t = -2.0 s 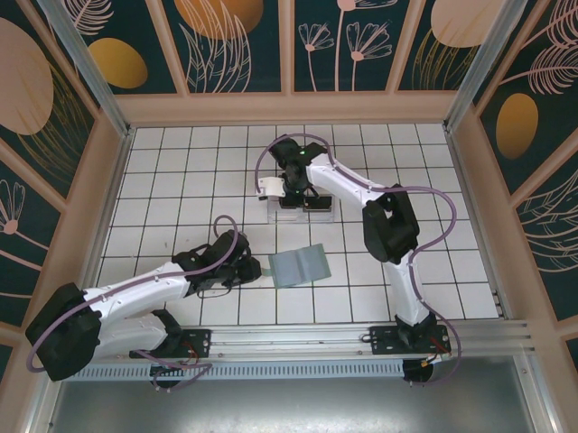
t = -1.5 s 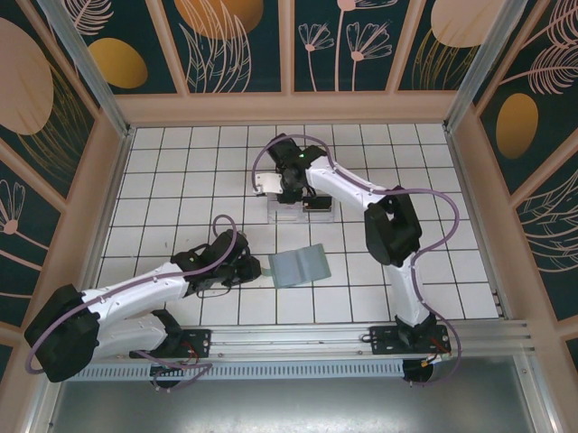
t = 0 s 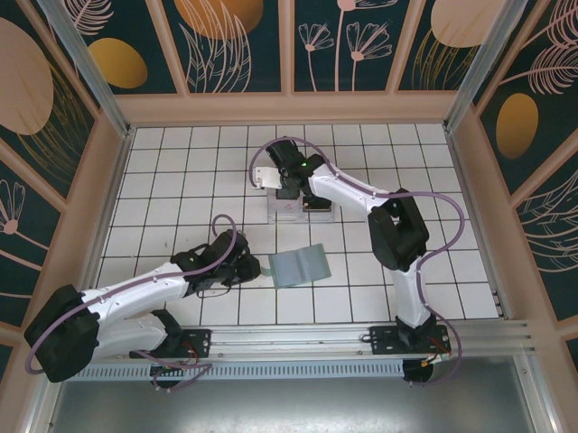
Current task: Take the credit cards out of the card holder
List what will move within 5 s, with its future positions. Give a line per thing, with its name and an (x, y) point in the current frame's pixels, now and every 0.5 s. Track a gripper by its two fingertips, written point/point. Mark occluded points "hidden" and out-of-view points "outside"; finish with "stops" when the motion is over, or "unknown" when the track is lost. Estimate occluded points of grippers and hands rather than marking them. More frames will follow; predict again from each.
robot's left gripper: (244, 265)/(250, 263) (246, 262)/(251, 260) (244, 250)/(250, 249) (230, 243)/(237, 241) (231, 244)/(238, 242) (231, 246)/(238, 244) (244, 243)/(248, 242) (264, 249)/(268, 249) (266, 248)/(270, 247) (259, 250)/(262, 249) (242, 251)/(246, 250)
robot's right gripper: (283, 189)/(283, 171) (282, 180)/(293, 166) (278, 232)/(292, 227) (277, 265)/(291, 260) (279, 275)/(292, 269) (284, 272)/(288, 270) (289, 266)/(293, 265) (297, 265)/(303, 264) (309, 261)/(318, 260) (289, 258)/(302, 255) (277, 269)/(290, 264)

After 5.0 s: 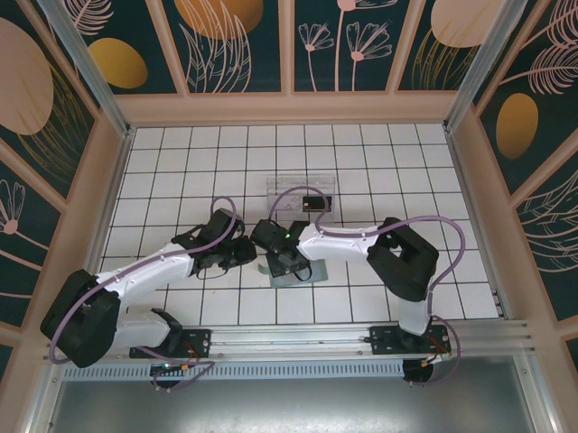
robot's left gripper: (242, 251)/(246, 250) (242, 252)/(246, 251) (251, 252)/(255, 251) (261, 251)/(264, 250) (266, 246)/(270, 245) (278, 255)/(283, 255) (274, 263)/(277, 262) stops
robot's right gripper: (277, 268)/(290, 264) (283, 266)/(284, 265) (294, 260)/(295, 260) (318, 262)/(321, 261) (318, 248)/(326, 248) (303, 260)/(309, 261) (298, 264)/(302, 265) (299, 267)/(305, 267) (297, 268)/(303, 269) (297, 268)/(301, 269) (293, 269)/(298, 270)

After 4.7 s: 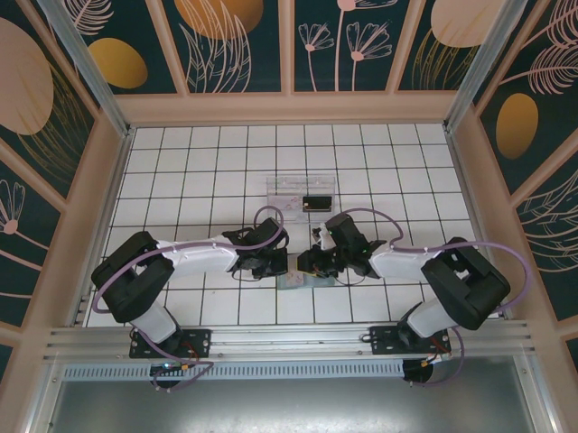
second pink credit card: (294, 270) (294, 270) (300, 267) (310, 263) (320, 256) (317, 231) (315, 217) hidden (292, 202) (289, 200) (286, 197)
robot's left gripper: (277, 265)/(278, 265) (277, 265)/(278, 265) (277, 265)/(278, 265) (277, 265)/(278, 265) (277, 265)/(278, 265) (271, 252)/(273, 252) (247, 260)/(249, 259) (242, 259)/(244, 258) stops
robot's right gripper: (294, 268)/(298, 269) (294, 270)/(298, 271) (298, 267)/(300, 268) (309, 267)/(310, 267) (321, 255)/(321, 255) (317, 224)/(318, 224) (298, 205)/(298, 204) (285, 199)/(285, 199) (286, 202)/(286, 201) (285, 202)/(285, 197) (283, 196)/(283, 196)

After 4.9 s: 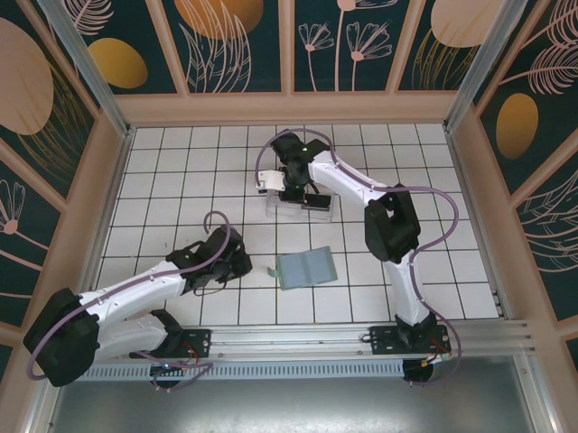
robot's left gripper: (238, 260)/(240, 259) (237, 260)/(240, 259) (237, 260)/(240, 259) (237, 260)/(240, 259) (237, 260)/(240, 259) (239, 256)/(241, 255) (243, 255)/(246, 254) (245, 254)/(248, 253) stops
robot's right gripper: (283, 196)/(283, 195) (282, 194)/(282, 194) (282, 190)/(282, 190) (283, 195)/(283, 191) (284, 183)/(285, 177) (286, 214)/(290, 212) (290, 267)/(303, 261) (286, 270)/(301, 264) (292, 268)/(298, 265) (299, 265)/(309, 262) (324, 255)/(337, 252)

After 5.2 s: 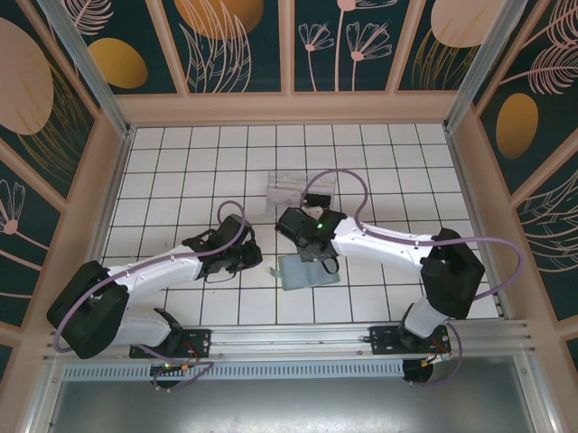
green card holder with blue sleeves: (308, 269) (308, 269) (308, 269) (309, 269) (322, 266) (350, 266) (333, 265) (317, 264) (308, 263) stops
third pink credit card: hidden hidden hidden hidden (311, 268) (340, 264) hidden hidden hidden hidden hidden
robot's left gripper: (249, 253)/(251, 253) (248, 252)/(251, 252) (248, 253)/(250, 252) (248, 253)/(250, 252) (248, 254)/(250, 253) (249, 252)/(252, 251) (250, 251)/(252, 250) (251, 251)/(257, 250) (252, 255)/(265, 252) (263, 252)/(263, 252) (265, 246)/(265, 246)
robot's right gripper: (308, 250)/(322, 246) (283, 268)/(299, 263) (285, 270)/(296, 266) (295, 266)/(295, 266) (314, 259)/(314, 259) (340, 256)/(348, 256) (360, 258)/(360, 259) (323, 255)/(324, 255) (300, 253)/(300, 253) (296, 254)/(305, 254) (281, 262)/(301, 261)

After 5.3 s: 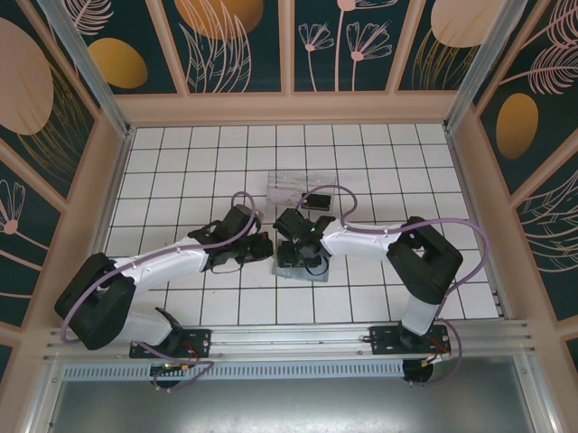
green card holder with blue sleeves: (301, 262) (298, 253) (295, 247) (291, 250) (291, 253) (291, 253) (292, 253) stops
robot's left gripper: (263, 245)/(264, 245) (261, 232)/(261, 232) (261, 234)/(261, 234) (251, 249)/(251, 249) (248, 255)/(248, 255) (247, 256)/(247, 256) (247, 255)/(247, 255) (249, 255)/(249, 255) (245, 240)/(253, 240) (262, 245)/(268, 244) (258, 256)/(263, 255)
robot's right gripper: (283, 262)/(299, 261) (300, 255)/(312, 256) (295, 240)/(310, 242) (287, 250)/(301, 251) (294, 243)/(311, 244) (291, 247)/(307, 247) (271, 247)/(285, 248) (275, 243)/(286, 244) (279, 251)/(287, 251) (285, 251)/(290, 252) (288, 255)/(294, 256)

